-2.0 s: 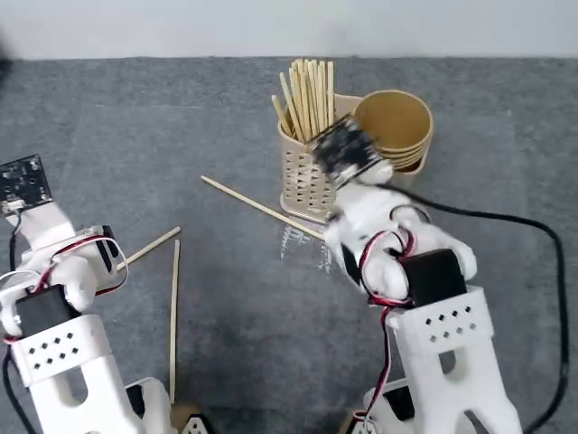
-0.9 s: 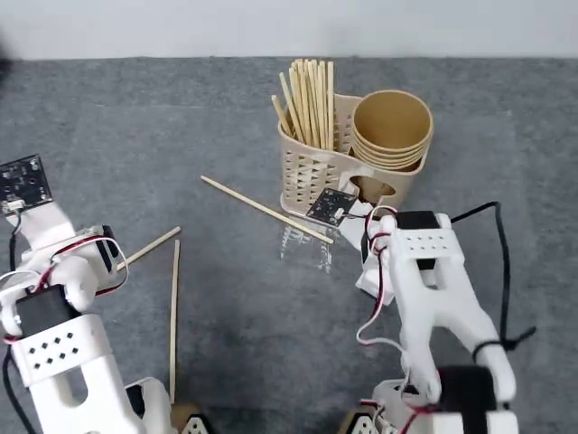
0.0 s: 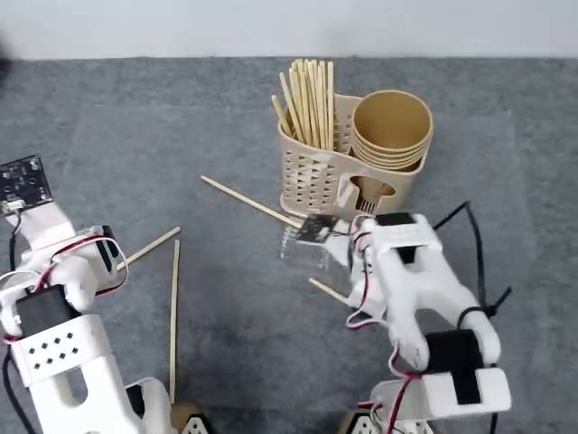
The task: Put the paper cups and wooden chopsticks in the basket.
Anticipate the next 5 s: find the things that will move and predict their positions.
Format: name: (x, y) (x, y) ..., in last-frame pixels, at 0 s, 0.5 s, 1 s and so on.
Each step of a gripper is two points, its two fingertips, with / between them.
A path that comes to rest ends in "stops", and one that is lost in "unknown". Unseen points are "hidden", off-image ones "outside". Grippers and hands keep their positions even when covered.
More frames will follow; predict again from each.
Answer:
wooden chopstick: (377, 317) (338, 307) (293, 159) (315, 76) (327, 72) hidden (349, 136) stops
wooden chopstick: (174, 321) (174, 321) (174, 321) (174, 321) (174, 321) (174, 321) (174, 321) (171, 315) (157, 284) (142, 254) (161, 206)
left gripper: (83, 266)/(98, 260) (84, 268)/(98, 262) (84, 268)/(98, 262) (85, 269)/(99, 264) (86, 269)/(100, 265) (94, 272)/(112, 274) (124, 280)/(151, 291) (156, 273)/(183, 284) (158, 239)/(178, 247) (161, 204)/(174, 210) (184, 154)/(193, 157)
right gripper: (363, 315)/(370, 307) (331, 309)/(338, 302) (281, 151)/(291, 143) (297, 46)/(310, 41) (315, 68)/(332, 63) (307, 159)/(340, 150) (316, 272)/(343, 256) (318, 285)/(344, 270) (318, 286)/(344, 270) (318, 286)/(344, 271) (316, 290)/(342, 274)

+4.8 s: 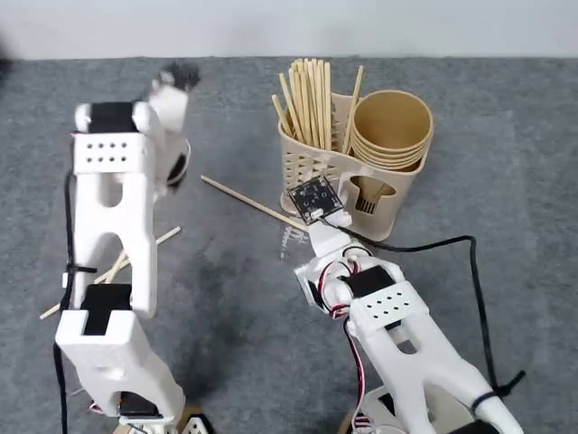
wooden chopstick: (134, 235) (202, 163) (271, 90) (303, 69) (299, 115) (293, 141) stops
wooden chopstick: (110, 273) (110, 273) (110, 273) (110, 273) (110, 273) (110, 273) (110, 273) (110, 270) (103, 264) (67, 250) (40, 250)
left gripper: (163, 184)/(171, 188) (215, 109)/(227, 110) (268, 34)/(283, 33) (299, 8)/(313, 7) (262, 42)/(287, 40) (166, 114)/(199, 120) (124, 197)/(155, 213) (134, 223)/(153, 234) (136, 232)/(143, 238) (99, 211)/(108, 217) (67, 197)/(77, 203)
right gripper: (318, 287)/(344, 271) (313, 296)/(339, 279) (309, 305)/(334, 286) (307, 308)/(331, 289) (307, 308)/(331, 289) (307, 308)/(331, 289) (307, 308)/(331, 289) (307, 308)/(331, 289) (307, 308)/(331, 289) (299, 301)/(323, 281) (261, 262)/(282, 241)

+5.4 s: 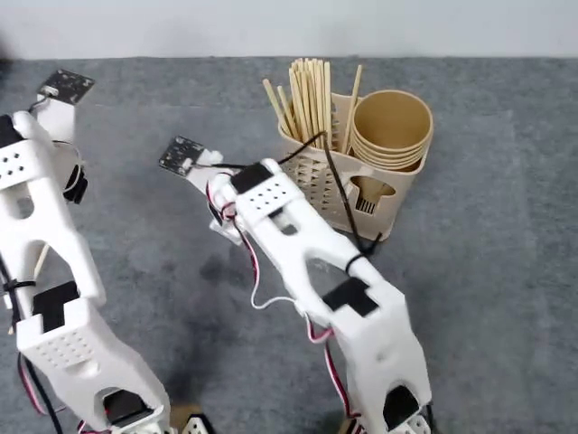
wooden chopstick: (43, 251) (43, 251) (43, 251) (46, 243) (55, 219) (70, 193) (75, 195) (78, 195) (130, 134) (211, 79) (290, 70)
wooden chopstick: (267, 210) (267, 210) (266, 223) (267, 237) (286, 198) (321, 122) (322, 66) (318, 74) (315, 109) (313, 134) (313, 134)
left gripper: (66, 198)/(77, 203) (66, 198)/(76, 203) (65, 198)/(76, 203) (65, 188)/(76, 193) (65, 164)/(76, 167) (66, 138)/(78, 139) (70, 140)/(81, 141) (71, 141)/(83, 142) (115, 77)/(127, 77) (191, 17)/(204, 17) (276, 8)/(290, 9)
right gripper: (232, 230)/(252, 208) (236, 207)/(250, 192) (237, 213)/(244, 206) (232, 223)/(239, 216) (247, 170)/(257, 163) (288, 65)/(303, 59) (300, 4)/(314, 1) (305, 49)/(336, 44) (307, 148)/(338, 139) (314, 233)/(336, 224) (321, 261)/(334, 255)

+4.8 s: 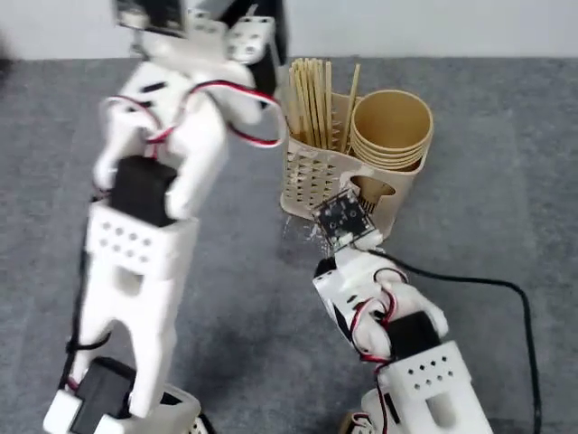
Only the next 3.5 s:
wooden chopstick: (346, 135) (346, 135) (340, 138) (331, 142) stops
wooden chopstick: (275, 65) (314, 78) (316, 133) stops
left gripper: (256, 0)/(269, 0) (306, 21)/(321, 23) (265, 72)/(292, 77) (207, 129)/(216, 131) (182, 185)/(190, 186) (164, 236)/(170, 237) (169, 270)/(177, 272) (171, 287)/(179, 289)
right gripper: (322, 262)/(335, 256) (321, 259)/(332, 253) (337, 255)/(349, 251) (359, 254)/(370, 251) (358, 272)/(369, 270) (362, 290)/(371, 288) (381, 304)/(391, 303) (385, 314)/(395, 313)

